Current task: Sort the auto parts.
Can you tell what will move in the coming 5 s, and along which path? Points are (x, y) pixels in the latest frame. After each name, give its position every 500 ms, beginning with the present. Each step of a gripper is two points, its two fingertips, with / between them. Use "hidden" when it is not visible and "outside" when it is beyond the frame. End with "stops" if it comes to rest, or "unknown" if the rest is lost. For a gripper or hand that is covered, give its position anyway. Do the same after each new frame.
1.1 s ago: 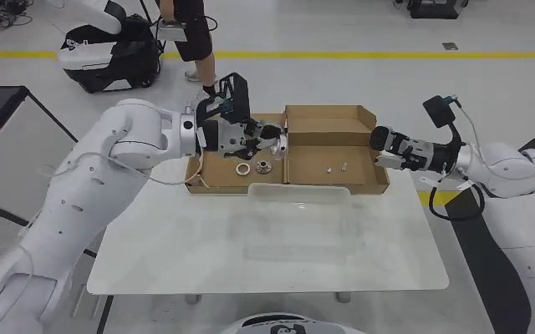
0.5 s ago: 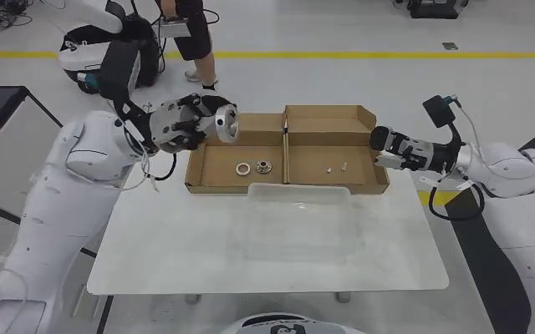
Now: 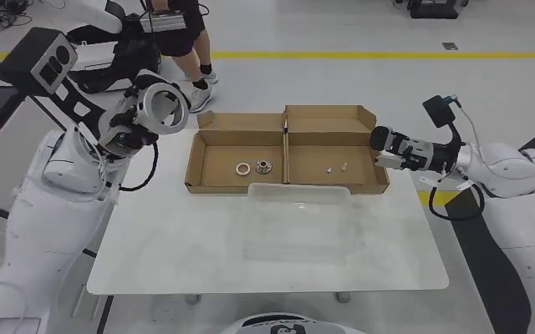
silver metal ring: (163, 109) (173, 124) (137, 141) (131, 148) (122, 142) (112, 136) (156, 134) (215, 104) (242, 93) (245, 104) (234, 116)
robot's left gripper: (176, 90)/(175, 91) (194, 112)/(194, 113) (155, 119)/(154, 121) (138, 129)/(137, 131) (162, 124)/(161, 125) (112, 118)/(111, 120) (168, 118)/(167, 120) (226, 102)/(226, 103) (249, 72)/(250, 73) (250, 102)/(251, 103) (235, 105)/(235, 106)

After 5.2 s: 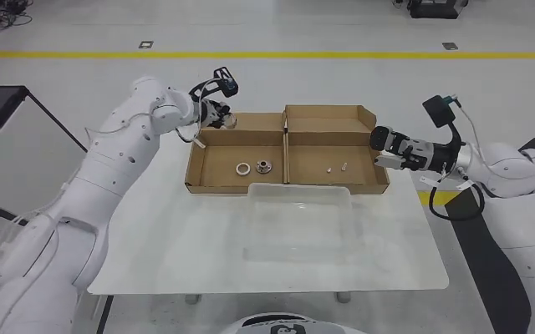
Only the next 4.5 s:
silver metal ring: (229, 121) (219, 141) (216, 155) (216, 159) (217, 163) (217, 166) stops
robot's left gripper: (226, 116)/(227, 117) (218, 136)/(218, 137) (215, 150)/(215, 151) (217, 159)/(217, 160) (218, 161)/(218, 161) (211, 142)/(217, 172) (228, 120)/(237, 159) (242, 114)/(251, 164) (205, 117)/(221, 177) (196, 113)/(213, 175)

